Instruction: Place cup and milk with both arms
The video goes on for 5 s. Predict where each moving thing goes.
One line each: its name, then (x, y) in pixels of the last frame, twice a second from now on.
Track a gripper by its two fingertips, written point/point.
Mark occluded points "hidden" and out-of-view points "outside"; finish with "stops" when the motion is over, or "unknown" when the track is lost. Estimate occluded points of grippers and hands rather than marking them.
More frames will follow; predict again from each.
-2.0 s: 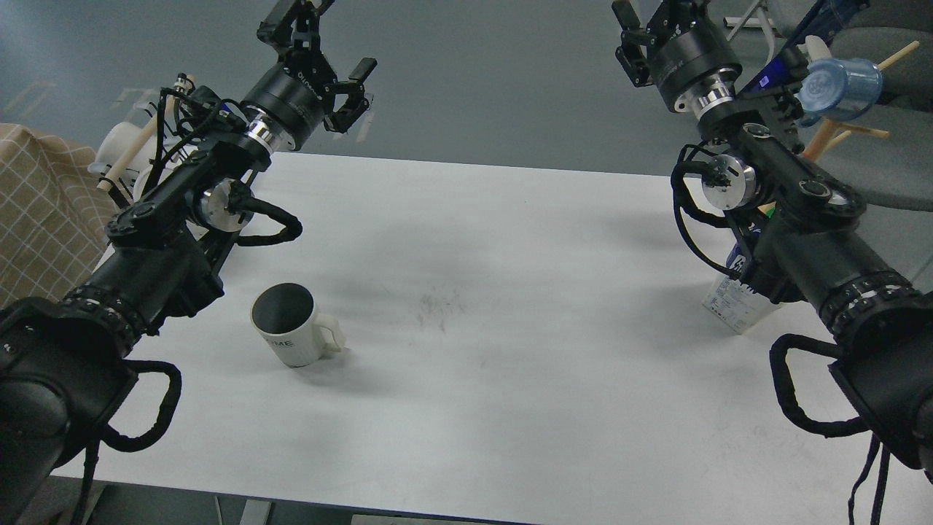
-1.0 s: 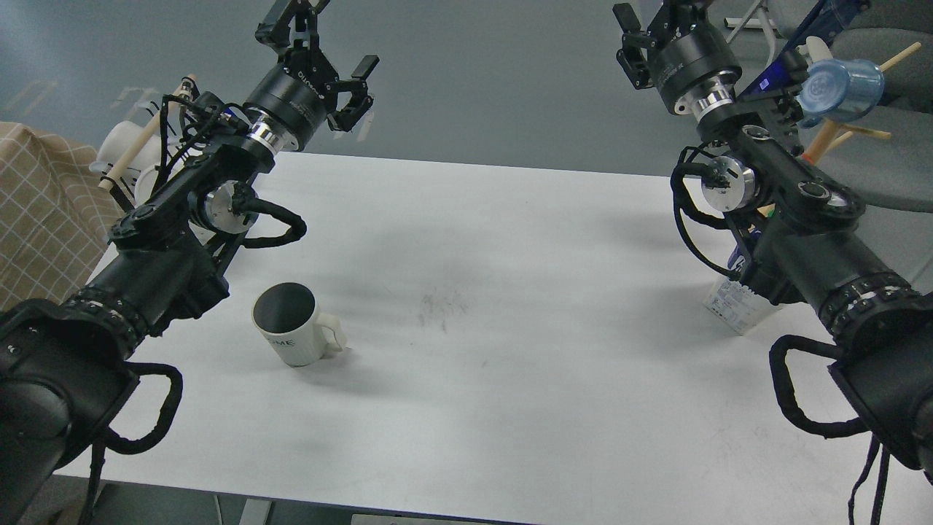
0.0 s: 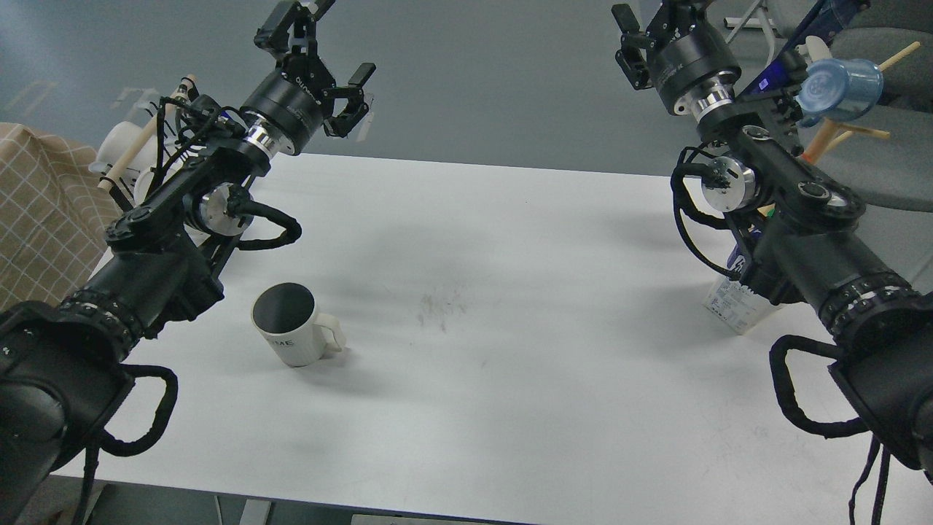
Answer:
white HOME mug: (296, 324) (296, 324) (296, 324) (296, 324) (296, 324) (296, 324) (296, 324) (296, 324) (296, 324) (296, 324) (322, 288)
robot's left gripper: (328, 1)/(366, 63) (331, 2)/(369, 64) (334, 5)/(370, 67) (333, 7)/(369, 69) (338, 6)/(363, 72) (296, 149)/(260, 163) (276, 293)/(231, 275) (282, 296)/(237, 284) (286, 298)/(243, 289) (277, 304)/(265, 302) (283, 278)/(283, 278)
robot's right gripper: outside/(616, 4) outside/(617, 6) outside/(617, 5) outside/(617, 6) outside/(617, 7) outside/(596, 33) outside/(589, 40) outside/(589, 47) stops

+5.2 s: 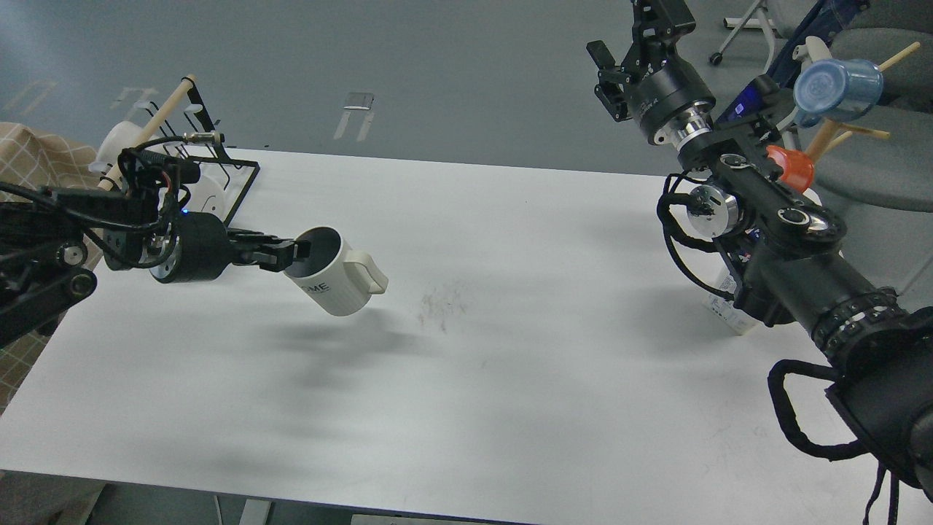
white HOME mug: (334, 271) (411, 254) (455, 269) (473, 277) stops
robot's left gripper: (306, 244)/(306, 244) (425, 227)/(425, 227) (443, 247)/(443, 247) (449, 252)/(449, 252) (459, 259)/(446, 252) (477, 257)/(432, 236) (460, 86)/(413, 103) (389, 11)/(379, 73) (404, 43)/(395, 102) (414, 59)/(405, 117) (415, 67)/(406, 124)
robot's right gripper: outside/(591, 39) outside outside outside outside outside/(598, 1) outside outside (873, 187)/outside (828, 284)/(885, 250) (798, 287)/(852, 259)

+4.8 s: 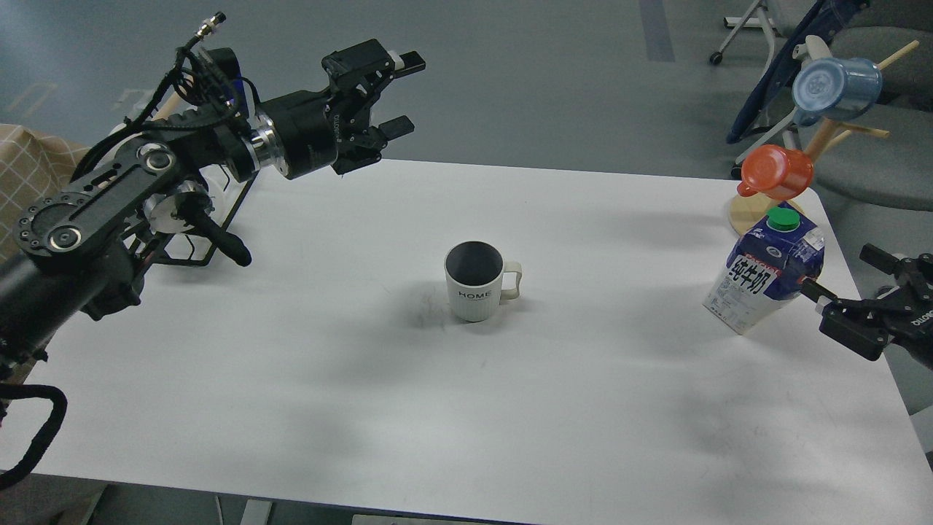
blue and white milk carton: (764, 271) (764, 271) (764, 271) (719, 229) (633, 200) (566, 212) (551, 222) (537, 229) stops
robot's left gripper: (416, 63)/(407, 121) (415, 67)/(406, 125) (414, 74)/(405, 131) (414, 80)/(404, 136) (412, 85)/(403, 140) (411, 89)/(401, 144) (411, 90)/(402, 145) (411, 90)/(402, 145) (412, 90)/(402, 145) (410, 96)/(401, 151) (408, 99)/(400, 153)
robot's right gripper: (806, 289)/(861, 259) (770, 283)/(820, 258) (769, 264)/(781, 257) (737, 219)/(738, 218) (638, 190)/(639, 189) (551, 208)/(554, 206) (546, 222)/(561, 210) (534, 229)/(561, 210) (537, 226)/(566, 205) (547, 228)/(576, 206) (568, 242)/(597, 220)

